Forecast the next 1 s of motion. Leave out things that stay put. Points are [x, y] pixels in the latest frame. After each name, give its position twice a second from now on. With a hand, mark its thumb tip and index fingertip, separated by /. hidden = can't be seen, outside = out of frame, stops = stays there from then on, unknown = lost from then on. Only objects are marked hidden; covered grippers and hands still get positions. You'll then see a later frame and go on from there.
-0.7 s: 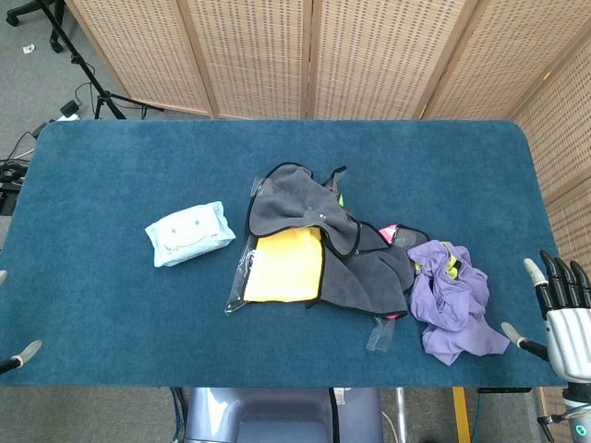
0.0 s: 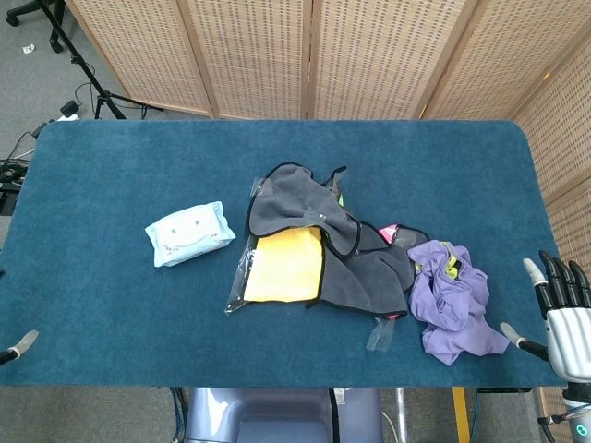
left robot hand: [36, 332]/[3, 271] [109, 291]/[125, 246] [215, 287]/[239, 258]
right robot hand: [502, 324]/[525, 260] [512, 321]/[541, 256] [508, 320]/[536, 254]

